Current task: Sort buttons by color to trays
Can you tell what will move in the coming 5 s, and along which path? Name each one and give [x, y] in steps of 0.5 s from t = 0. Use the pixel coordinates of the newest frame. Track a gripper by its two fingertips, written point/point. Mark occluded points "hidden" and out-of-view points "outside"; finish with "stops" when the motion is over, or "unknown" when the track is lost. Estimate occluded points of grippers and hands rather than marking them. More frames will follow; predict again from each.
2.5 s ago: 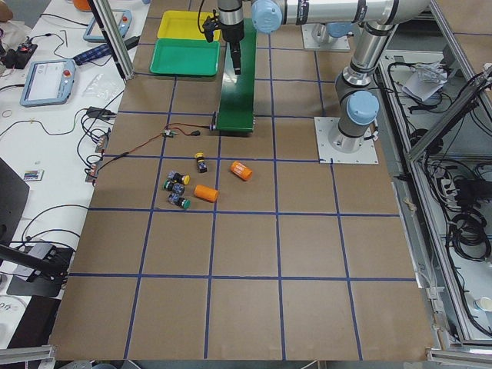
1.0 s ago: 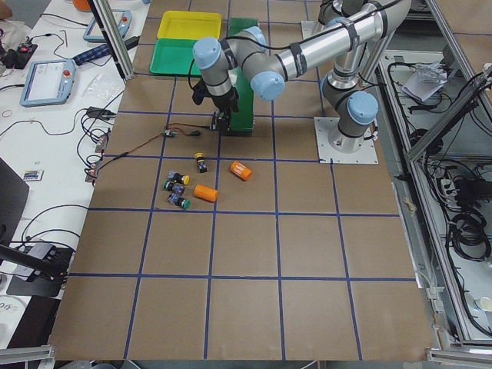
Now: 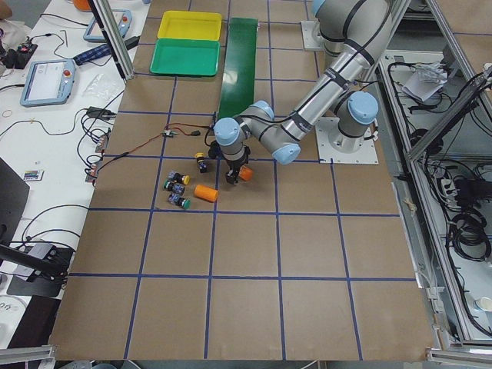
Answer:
orange cylinder with white print: [242, 171] [240, 151] [237, 131] [236, 115] [237, 113] [239, 110] [239, 107] [239, 103] [239, 101] [239, 98] [239, 96]
yellow push button: [201, 162] [201, 162] [201, 162] [201, 162] [201, 162] [201, 162] [201, 162] [201, 162] [200, 160] [200, 158] [204, 149]
robot's left gripper: [237, 180]/[246, 163] [238, 175]/[244, 164] [232, 154]/[238, 146] [231, 114]/[240, 110] [238, 112]/[248, 108] [232, 112]/[245, 107] [214, 128]/[231, 117] [203, 160]/[218, 146] [196, 169]/[213, 158] [200, 169]/[210, 162] [209, 155]/[214, 150]

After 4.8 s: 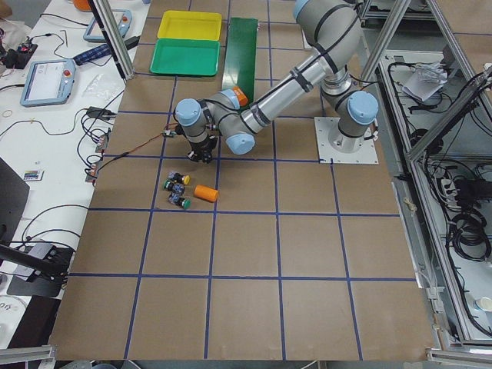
orange cylinder with white print: [239, 96] hidden [239, 90] [239, 88] [240, 85] [240, 82] [240, 79] [240, 77] [240, 74] [241, 71] [241, 68]
yellow push button: [200, 156] [210, 138] [218, 115] [223, 108] [229, 107] [232, 105] [233, 104] [234, 102] [234, 98] [234, 95] [234, 92]
robot's left gripper: [204, 161]/[209, 157] [216, 142]/[220, 136] [224, 118]/[225, 112] [232, 106]/[232, 100] [243, 107]/[242, 102] [237, 108]/[237, 102] [231, 109]/[231, 98] [220, 137]/[221, 118] [208, 170]/[212, 150] [202, 186]/[205, 167] [202, 191]/[206, 171]

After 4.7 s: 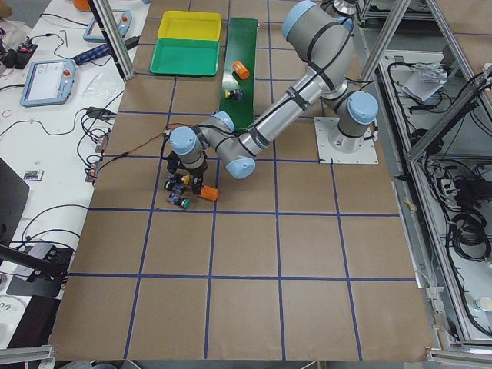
orange cylinder with white print: [241, 70] [241, 68] [241, 65] [241, 63] [241, 61] [241, 58] [241, 56] hidden hidden hidden hidden
yellow push button: [234, 94] [234, 91] [234, 89] [234, 86] [234, 83] [234, 81] hidden hidden hidden hidden hidden
plain orange cylinder: [206, 193] [207, 194] [208, 195] [208, 196] [210, 187] [213, 177] [220, 140] [223, 110] [225, 97] [227, 90] [230, 93]
robot's left gripper: [202, 188]/[206, 168] [202, 191]/[206, 171] [204, 195]/[208, 175] [206, 200]/[212, 180] [208, 202]/[213, 186] [215, 181]/[217, 170] [219, 141]/[224, 131] [219, 113]/[227, 106] [220, 98]/[230, 94] [222, 93]/[232, 90] [227, 98]/[237, 96]

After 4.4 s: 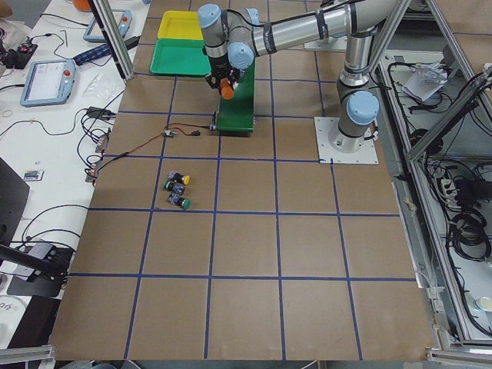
yellow push button: hidden hidden hidden hidden hidden [238, 58] [238, 57] [238, 55] [238, 52] [238, 50] [238, 48]
plain orange cylinder: [226, 89] [229, 93] [233, 96] [235, 98] [236, 96] [236, 94] [236, 91] [237, 89] [237, 86] [237, 83] [238, 81]
robot's left gripper: [222, 93]/[232, 90] [226, 97]/[236, 95] [230, 101]/[240, 99] [229, 102]/[241, 100] [221, 97]/[240, 94] [215, 124]/[232, 113] [204, 153]/[219, 137] [196, 180]/[208, 162] [187, 200]/[198, 181] [176, 211]/[188, 192] [177, 215]/[188, 197]
robot's right gripper: outside outside outside outside outside [258, 2]/outside [245, 6]/outside [237, 16]/[238, 5] [236, 23]/[236, 12] [236, 31]/[237, 20] [239, 43]/[240, 32]

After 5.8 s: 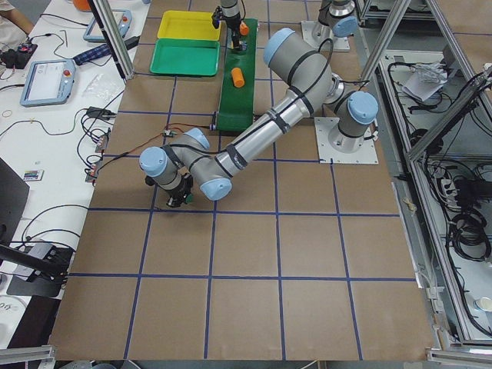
orange cylinder with white print: [241, 27] [241, 25] [241, 23] [241, 21] [241, 19] [242, 17] [242, 15] [240, 13] [239, 11] [237, 10] [235, 10]
yellow push button: [238, 46] [234, 40] [230, 33] [220, 24] [210, 16] [206, 12] [205, 13] [204, 15] stops
plain orange cylinder: [238, 78] [238, 74] [238, 72] hidden hidden [239, 65] [239, 63] [239, 61] [239, 58] [239, 56] [240, 54]
green push button: [182, 198] [198, 163] [213, 131] [223, 119] [233, 108] [238, 105] [238, 107] hidden hidden hidden [239, 94]
robot's left gripper: [187, 199]/[191, 193] [192, 178]/[198, 172] [215, 136]/[221, 132] [236, 115]/[239, 109] [246, 106]/[246, 100] [241, 108]/[241, 102] [240, 112]/[239, 99] [223, 115]/[222, 98] [197, 155]/[198, 136] [188, 185]/[188, 165] [173, 195]/[174, 175]
robot's right gripper: [239, 52]/[240, 40] [238, 51]/[239, 45] [229, 40]/[230, 36] [212, 17]/[213, 13] [205, 16]/[206, 12] [205, 15]/[206, 11] [204, 15]/[205, 11] [204, 17]/[205, 13] [202, 19]/[205, 11] [202, 19]/[205, 11] [204, 18]/[207, 7]

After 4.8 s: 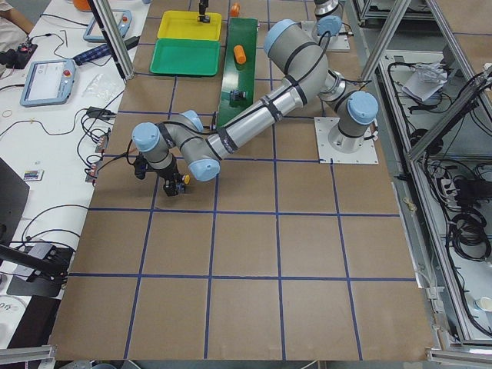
plain orange cylinder: [240, 55] [240, 52] [240, 50] [240, 48] [241, 46] [241, 43] [241, 41] [241, 39] [241, 37] [241, 35] [241, 33]
green push button: [239, 95] [239, 93] [240, 90] [240, 87] [241, 85] hidden hidden hidden hidden hidden [241, 68]
green push button: [175, 188] [175, 188] [175, 188] [175, 188] [179, 181] [205, 140] [226, 109] [229, 110] [231, 111] [232, 107] [232, 104]
robot's left gripper: [179, 192]/[179, 172] [174, 198]/[174, 178] [175, 200]/[175, 181] [176, 197]/[176, 187] [183, 177]/[183, 170] [210, 124]/[210, 117] [229, 116]/[230, 109] [230, 117]/[230, 110] [216, 125]/[215, 107] [184, 157]/[185, 139] [174, 186]/[174, 167]
robot's right gripper: [204, 19]/[207, 8] [205, 18]/[208, 7] [206, 14]/[209, 3] [205, 8]/outside [205, 7]/outside [206, 8]/outside stops

